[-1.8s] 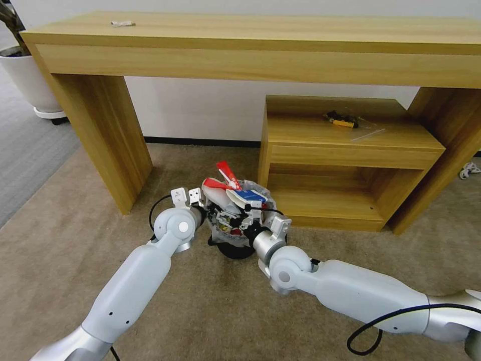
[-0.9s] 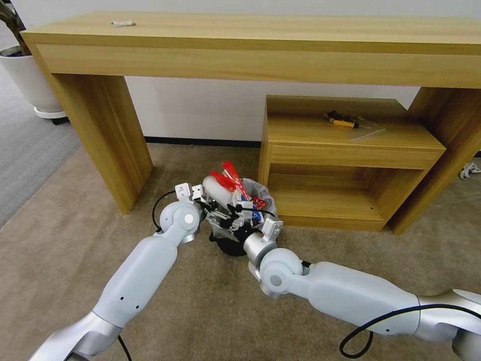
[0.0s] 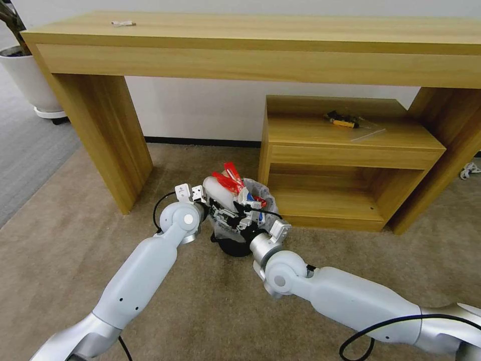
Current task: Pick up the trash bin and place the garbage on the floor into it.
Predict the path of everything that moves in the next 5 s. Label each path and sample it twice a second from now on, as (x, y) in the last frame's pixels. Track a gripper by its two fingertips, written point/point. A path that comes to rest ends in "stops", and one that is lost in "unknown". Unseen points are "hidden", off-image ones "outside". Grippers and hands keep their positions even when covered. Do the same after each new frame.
black trash bin with liner: (243, 218) (244, 220) (243, 220) (238, 218) (232, 216) (231, 215) (233, 214) (235, 214) (233, 219) (229, 225) (226, 231)
blue and white paper cup: (250, 207) (253, 208) (251, 208) (246, 208) (241, 207) (240, 207) (242, 209) (243, 210) (241, 214) (237, 220) (234, 226)
crumpled yellow wrapper: (226, 220) (231, 222) (231, 223) (224, 222) (218, 221) (216, 221) (217, 222) (218, 224) (216, 229) (213, 235) (210, 240)
robot's left gripper: (216, 204)/(216, 204) (219, 206)/(219, 206) (217, 207)/(217, 207) (210, 204)/(210, 204) (205, 204)/(205, 204) (198, 197)/(199, 197) (197, 201)/(197, 201) (205, 201)/(205, 201) (205, 202)/(205, 202) (201, 213)/(201, 213) (195, 221)/(195, 221)
robot's right gripper: (234, 203)/(211, 200) (235, 196)/(212, 192) (243, 175)/(220, 169) (281, 172)/(256, 168) (311, 174)/(284, 173) (352, 174)/(322, 173) (378, 189)/(346, 183) (366, 197)/(335, 190) (354, 208)/(323, 202) (348, 215)/(319, 207) (348, 217)/(318, 209)

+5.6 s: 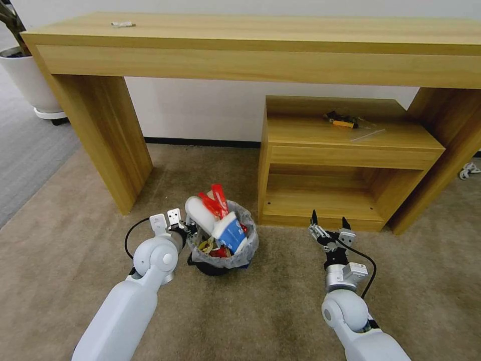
blue and white paper cup: (230, 233) (227, 221) stops
robot's left gripper: (191, 223)/(197, 222) (183, 224)/(204, 219) (176, 223)/(203, 216) (170, 214)/(197, 208) (160, 199)/(188, 194) (152, 202)/(181, 198) stops
robot's right gripper: (343, 219)/(314, 212) (342, 219)/(313, 213) (339, 219)/(310, 212) (338, 214)/(309, 208) (340, 211)/(311, 204) (357, 220)/(325, 214) (361, 227)/(328, 222) (364, 230)/(332, 224) (364, 224)/(331, 218) stops

